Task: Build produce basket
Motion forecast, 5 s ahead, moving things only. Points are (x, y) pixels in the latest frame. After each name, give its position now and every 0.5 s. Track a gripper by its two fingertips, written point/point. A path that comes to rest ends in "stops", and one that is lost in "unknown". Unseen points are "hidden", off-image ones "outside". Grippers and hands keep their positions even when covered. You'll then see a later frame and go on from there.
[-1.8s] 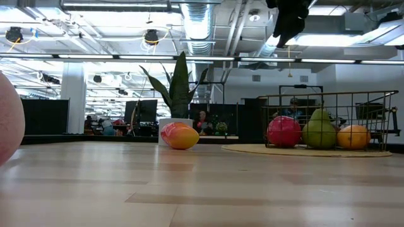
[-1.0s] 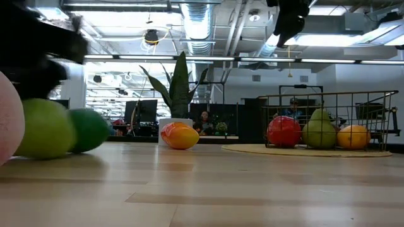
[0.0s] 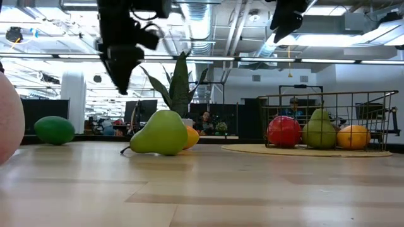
dark green avocado: (54, 130) (52, 131) (53, 131) (45, 131) (63, 130) (50, 129) (67, 130) (85, 130) (150, 132) (196, 133) (206, 133)
green pear: (160, 134) (160, 134) (160, 134) (160, 134) (160, 134) (160, 134) (160, 134) (160, 134) (200, 134) (231, 135) (237, 135)
robot's left gripper: (118, 87)/(125, 94) (72, 85)/(89, 96) (46, 105)/(66, 118) (46, 131)/(73, 137) (134, 118)/(159, 98) (40, 66)/(62, 51) outside (31, 134)/(35, 134) (117, 150)/(121, 151) (188, 120)/(193, 106) (98, 71)/(79, 43)
robot's right gripper: (270, 30)/(274, 43) (264, 27)/(268, 41) (262, 26)/(268, 41) (262, 24)/(267, 39) (262, 23)/(267, 39) (263, 22)/(267, 38) (263, 18)/(265, 35) (261, 17)/(264, 35) (260, 17)/(264, 34) stops

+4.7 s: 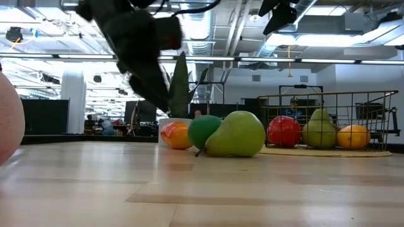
dark green avocado: (207, 133) (206, 133) (205, 134) (204, 134) (209, 134) (218, 134) hidden hidden hidden (218, 135) (218, 135)
green pear: (237, 135) (237, 135) (237, 135) (237, 135) (242, 135) (252, 135) (254, 135) (254, 135) (254, 135) (269, 133) (276, 118)
pink peach: (6, 119) (10, 119) (14, 119) (67, 122) (173, 128) (230, 131) (220, 131) (216, 131) (214, 131) (175, 130) (151, 129)
robot's left gripper: (170, 112)/(169, 99) (5, 48)/outside outside (45, 134)/outside (177, 119)/(162, 112) (177, 95)/(170, 77) (138, 42)/(140, 23) (121, 44)/(121, 26) (122, 44)/(126, 29) stops
robot's right gripper: (258, 16)/(264, 34) (257, 15)/(263, 34) (255, 14)/(261, 33) (256, 15)/(262, 33) (256, 13)/(262, 32) (251, 11)/(255, 34) (213, 72)/(220, 84) (246, 82)/(234, 96) (256, 112)/(243, 115) (279, 145)/(261, 141) (284, 143)/(268, 141)

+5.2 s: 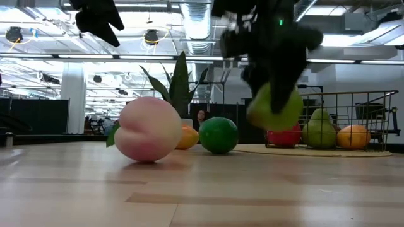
green pear: (276, 107) (279, 61) (302, 47) (308, 69) (310, 99) (308, 106) (309, 112) (309, 113) (308, 117) (306, 119) (306, 120)
pink peach: (148, 129) (170, 130) (177, 131) (166, 130) (174, 131) (178, 131) (175, 131) stops
robot's left gripper: (119, 46)/(122, 30) (118, 46)/(122, 31) (119, 46)/(124, 32) (120, 46)/(125, 33) (122, 51)/(129, 41) (122, 53)/(131, 43) (122, 53)/(130, 43) (122, 53)/(131, 42) (122, 53)/(131, 43) (119, 55)/(127, 44) (115, 57)/(124, 46)
robot's right gripper: (278, 116)/(262, 119) (247, 20)/(250, 38) (286, 51)/(305, 53) (296, 76)/(319, 71) (295, 109)/(321, 108) (296, 113)/(321, 111) (298, 120)/(327, 118) (294, 120)/(323, 120) (291, 121)/(321, 121) (279, 102)/(305, 103) (222, 50)/(237, 69)

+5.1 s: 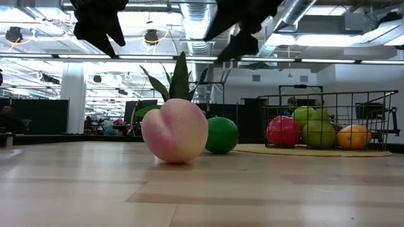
pink peach: (174, 131) (174, 131) (174, 131) (178, 99) (182, 67) (238, 44) (300, 49) (333, 67) (347, 94) (344, 105) (339, 108)
robot's left gripper: (115, 57)/(123, 46) (111, 58)/(120, 47) (111, 58)/(120, 47) (112, 58)/(121, 47) (112, 58)/(120, 48) (112, 58)/(121, 48) (115, 57)/(126, 45) (118, 57)/(129, 44) (119, 60)/(130, 49) stops
robot's right gripper: (209, 43)/(221, 64) (174, 53)/(175, 73) (175, 106)/(167, 116) (168, 123)/(165, 129) (170, 63)/(172, 81) (225, 28)/(235, 39) (291, 51)/(309, 51) (321, 66)/(344, 62) (333, 96)/(359, 90) (328, 109)/(350, 102) (331, 117)/(352, 109)

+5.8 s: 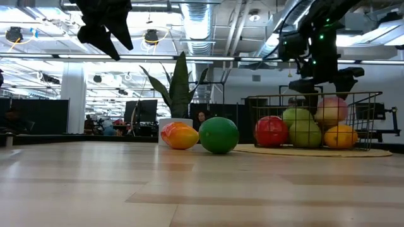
dark green avocado: (218, 135) (218, 135) (218, 135) (218, 135) (218, 135) (218, 135) (219, 135) (223, 132) (226, 109) (236, 45) (285, 44)
robot's right gripper: (316, 114)/(342, 106) (309, 101)/(333, 96) (264, 57)/(282, 67) (223, 66)/(230, 74) (215, 91)/(208, 93) (211, 115)/(197, 113) (223, 130)/(206, 126) (225, 143)/(210, 140) (221, 118)/(211, 120) (221, 33)/(223, 47) (269, 44)/(280, 54)

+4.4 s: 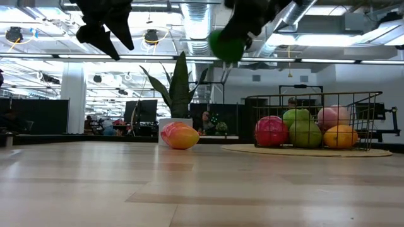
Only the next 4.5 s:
dark green avocado: (227, 45) (275, 42) (323, 53) (340, 88) (341, 102) (341, 105) (340, 105) (340, 106) (340, 110) (332, 113)
robot's right gripper: (217, 44)/(216, 57) (258, 40)/(268, 50) (306, 56)/(321, 59) (322, 96)/(339, 96) (323, 108)/(341, 106) (323, 111)/(342, 109) (324, 112)/(340, 110) (324, 112)/(340, 111) (323, 113)/(345, 113) (325, 113)/(348, 113)

